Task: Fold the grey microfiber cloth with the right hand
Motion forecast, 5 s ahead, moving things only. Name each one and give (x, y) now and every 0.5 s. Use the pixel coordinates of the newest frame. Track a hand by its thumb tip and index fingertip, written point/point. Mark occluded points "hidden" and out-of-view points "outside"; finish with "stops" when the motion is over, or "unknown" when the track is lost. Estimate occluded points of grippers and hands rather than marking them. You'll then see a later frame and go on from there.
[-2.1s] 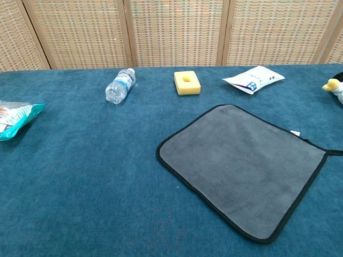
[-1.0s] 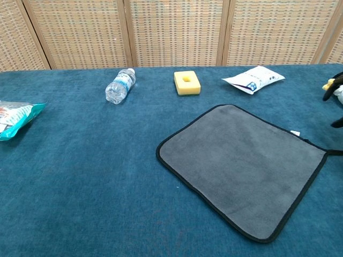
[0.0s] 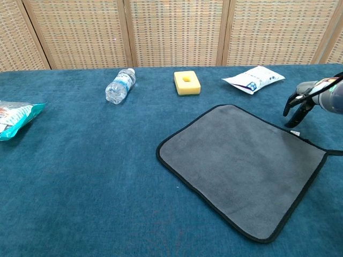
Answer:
grey and green microfiber cloth: (244, 166) (244, 166) (245, 166) (245, 165) (245, 164) (242, 163) (241, 169) (236, 175) (236, 175) (235, 177) (235, 178)
right robot hand: (286, 126)/(285, 115) (276, 132)/(275, 123) (272, 134)/(273, 124) (269, 132)/(270, 121) (265, 129)/(268, 119) (254, 134)/(256, 120) (238, 146)/(237, 132) (225, 167)/(221, 150) (223, 171)/(219, 154) (226, 177)/(218, 159) (229, 190)/(209, 157)

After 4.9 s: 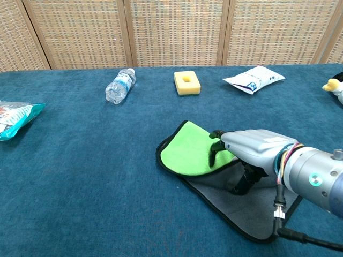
grey and green microfiber cloth: (235, 178) (235, 179) (235, 179) (235, 179) (235, 179) (235, 179) (235, 178) (236, 177) (235, 178) (231, 182) (232, 185)
right robot hand: (229, 189)/(211, 165) (232, 188)/(207, 128) (258, 145)/(248, 126) (278, 159)/(270, 146) (277, 167)/(270, 150) (279, 173)/(273, 157) (265, 173)/(264, 154) (265, 163)/(270, 147) (269, 178)/(268, 159) (282, 214)/(285, 204) (301, 249)/(243, 179)

